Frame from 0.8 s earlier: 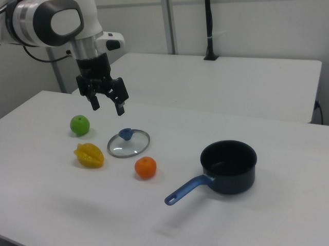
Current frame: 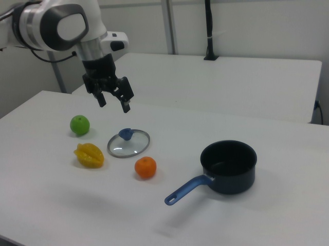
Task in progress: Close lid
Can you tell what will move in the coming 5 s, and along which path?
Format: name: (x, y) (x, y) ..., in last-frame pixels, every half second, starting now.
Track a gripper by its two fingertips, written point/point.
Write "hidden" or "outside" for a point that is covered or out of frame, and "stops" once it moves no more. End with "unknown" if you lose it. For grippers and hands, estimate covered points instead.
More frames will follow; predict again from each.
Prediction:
glass lid with blue knob: (129, 143) (129, 143) (129, 143) (129, 143) (130, 143) (134, 135) (140, 125) (177, 128) (210, 135) (226, 155) (229, 156)
gripper: (127, 111)/(105, 106) (127, 115)/(112, 107) (131, 131)/(118, 123) (132, 140)/(119, 131) (133, 139)/(121, 132) (132, 138)/(123, 132) (140, 121)/(132, 115) (175, 112)/(165, 106) (214, 128)/(202, 121) (230, 150)/(219, 140) (235, 151)/(223, 141)

